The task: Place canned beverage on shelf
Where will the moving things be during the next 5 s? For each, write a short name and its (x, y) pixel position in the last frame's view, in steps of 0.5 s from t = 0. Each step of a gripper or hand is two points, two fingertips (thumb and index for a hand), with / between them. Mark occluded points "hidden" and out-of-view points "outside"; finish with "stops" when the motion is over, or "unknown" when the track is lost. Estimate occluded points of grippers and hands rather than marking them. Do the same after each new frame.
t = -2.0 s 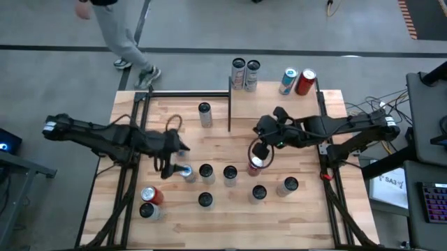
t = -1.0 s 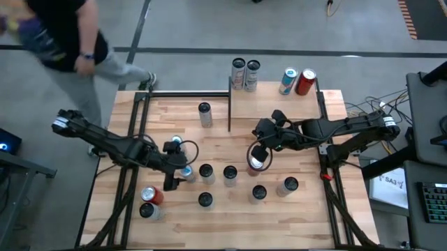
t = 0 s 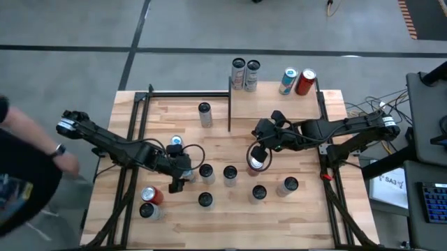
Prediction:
blue and silver can: (188, 174) (189, 165) (190, 156) (191, 148) (201, 143) (210, 138) (217, 134) (218, 130) (241, 107) (269, 99) (281, 99)
hand on the right: (68, 173)/(75, 175) (50, 197)/(57, 197) (32, 220)/(39, 218) (14, 244)/(21, 240) (11, 198)/(14, 192) (9, 152)/(8, 144) (7, 115)/(3, 105) outside outside outside outside
robot's left gripper: (189, 166)/(189, 180) (188, 165)/(188, 175) (187, 148)/(189, 160) (190, 140)/(191, 152) (201, 136)/(202, 149) (211, 130)/(212, 143) (214, 127)/(217, 142) (217, 120)/(219, 136) (216, 113)/(218, 134) (219, 117)/(221, 138) (214, 118)/(217, 139)
robot's right gripper: (252, 133)/(252, 133) (250, 134)/(251, 134) (244, 134)/(244, 134) (235, 137)/(235, 137) (229, 143)/(231, 135) (217, 149)/(221, 131) (213, 141)/(217, 127) (216, 132)/(220, 122) (237, 108)/(244, 99) (266, 99)/(273, 92) (278, 99)/(286, 95)

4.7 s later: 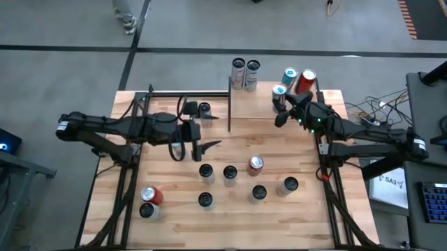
blue and silver can: (278, 98) (284, 99) (287, 101) (288, 102) (288, 102) (288, 102) hidden hidden hidden (288, 102) (288, 102)
robot's left gripper: (219, 118)/(221, 139) (210, 115)/(213, 135) (208, 117)/(211, 137) (208, 117)/(212, 136) (207, 116)/(211, 135) (210, 134)/(208, 153) (200, 135)/(199, 151) (190, 129)/(190, 144) stops
robot's right gripper: (273, 99)/(280, 93) (280, 99)/(287, 95) (281, 101)/(289, 97) (281, 101)/(291, 97) (281, 96)/(292, 91) (283, 90)/(294, 84) (272, 95)/(279, 89) (284, 99)/(285, 98) (287, 96)/(287, 96) (284, 98)/(284, 98) (288, 90)/(288, 90)

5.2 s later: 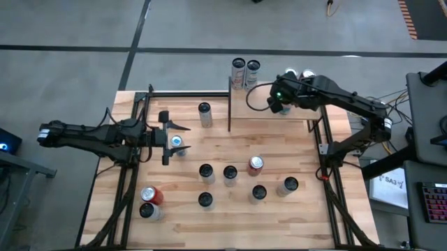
robot's right gripper: (286, 92)/(286, 91) (285, 94)/(285, 94) (287, 92)/(287, 92) (288, 106)/(288, 106) (292, 98)/(292, 98) (288, 106)/(289, 106) (289, 101)/(289, 101) (288, 105)/(288, 105) (293, 100)/(293, 100) (295, 94)/(295, 94) (285, 88)/(285, 88)

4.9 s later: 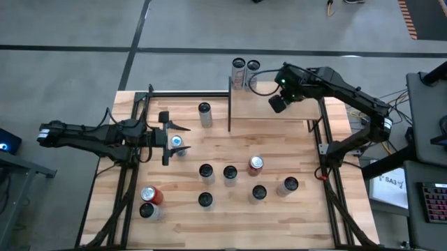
robot's right gripper: (283, 94)/(284, 94) (287, 84)/(287, 84) (286, 87)/(286, 87) (290, 89)/(290, 89) (296, 97)/(297, 97) (299, 96)/(299, 96) (296, 92)/(296, 92) (280, 87)/(280, 87) (284, 83)/(284, 83) stops

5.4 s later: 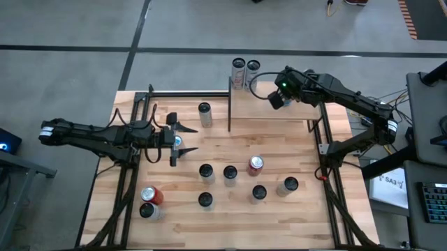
robot's left gripper: (198, 132)/(198, 147) (198, 132)/(198, 147) (198, 132)/(198, 147) (198, 132)/(198, 147) (198, 132)/(198, 147) (202, 135)/(202, 149) (206, 136)/(207, 150) (193, 141)/(194, 154) (193, 150)/(193, 163) (198, 157)/(197, 169) (206, 163)/(206, 176)
robot's right gripper: (284, 87)/(284, 87) (285, 89)/(285, 89) (281, 86)/(281, 86) (265, 103)/(265, 103) (251, 129)/(251, 129) (244, 136)/(244, 136) stops

